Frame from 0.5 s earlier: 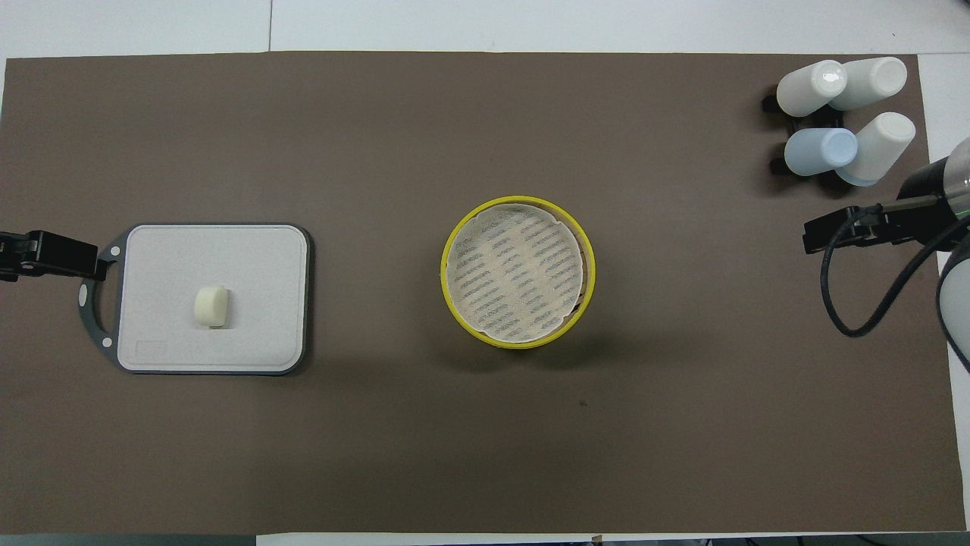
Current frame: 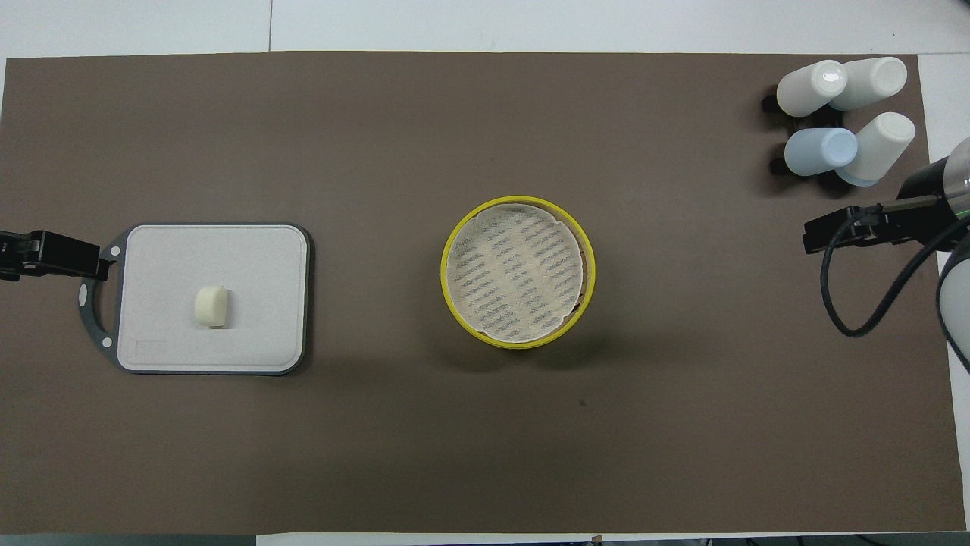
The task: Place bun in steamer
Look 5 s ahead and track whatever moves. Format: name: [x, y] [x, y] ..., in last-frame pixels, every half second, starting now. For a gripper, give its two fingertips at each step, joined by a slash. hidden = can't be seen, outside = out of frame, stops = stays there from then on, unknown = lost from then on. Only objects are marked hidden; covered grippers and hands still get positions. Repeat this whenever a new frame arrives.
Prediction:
small white bun: [212, 306] [212, 306] [212, 306] [212, 306] [212, 306] [211, 302] [182, 265] hidden hidden hidden [491, 279]
yellow-rimmed woven steamer lid: [518, 271] [518, 271] [518, 271] [518, 271] [518, 271] [518, 271] [556, 252] [778, 189] [794, 189] [732, 197] [641, 219]
robot's left gripper: [98, 270]/[16, 271] [124, 279]/[49, 281] [216, 317]/[160, 316] [234, 318]/[182, 315] [221, 317]/[202, 316] [212, 307]/[192, 307] [197, 259]/[172, 263] [446, 255]/[424, 264] [504, 286]/[485, 294] [516, 276]/[467, 296] [347, 242]/[285, 266]
robot's right gripper: [890, 234]/[809, 243] [700, 259]/[621, 276] [476, 243]/[413, 250] [471, 262]/[412, 268] [462, 272]/[429, 276] [449, 275]/[444, 275] [578, 228]/[572, 230] [702, 224]/[697, 226] [721, 227]/[716, 230] [717, 226]/[712, 229] [561, 229]/[556, 230]

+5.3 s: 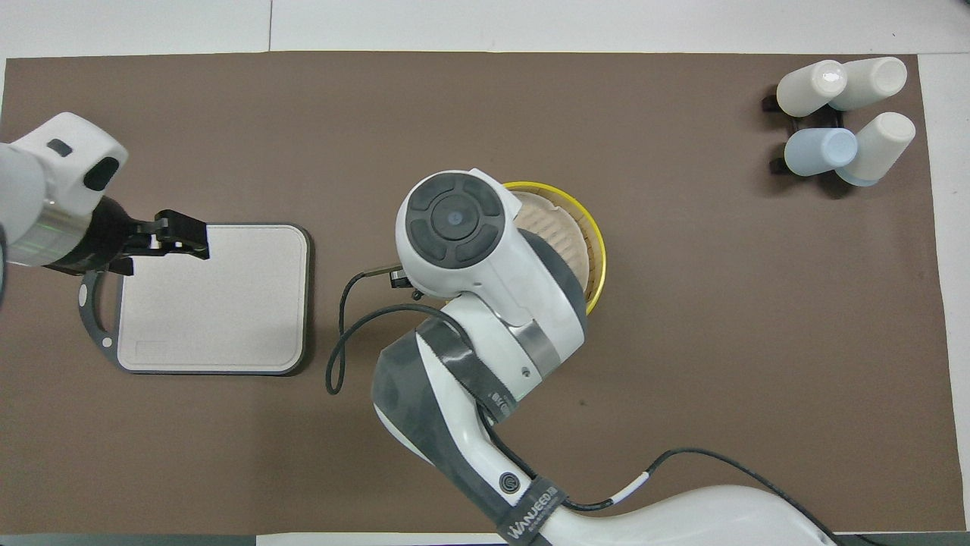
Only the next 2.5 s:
robot's left gripper: [183, 253]/[113, 267] [133, 280]/[55, 288] [125, 285]/[46, 289] [114, 265]/[32, 268] [99, 264]/[15, 263] [94, 263]/[9, 265]
robot's right gripper: [441, 278]/[435, 279] [454, 271]/[450, 271] [447, 280]/[443, 280] [452, 282]/[427, 285] [546, 239]/[482, 239] [784, 240]/[709, 243]

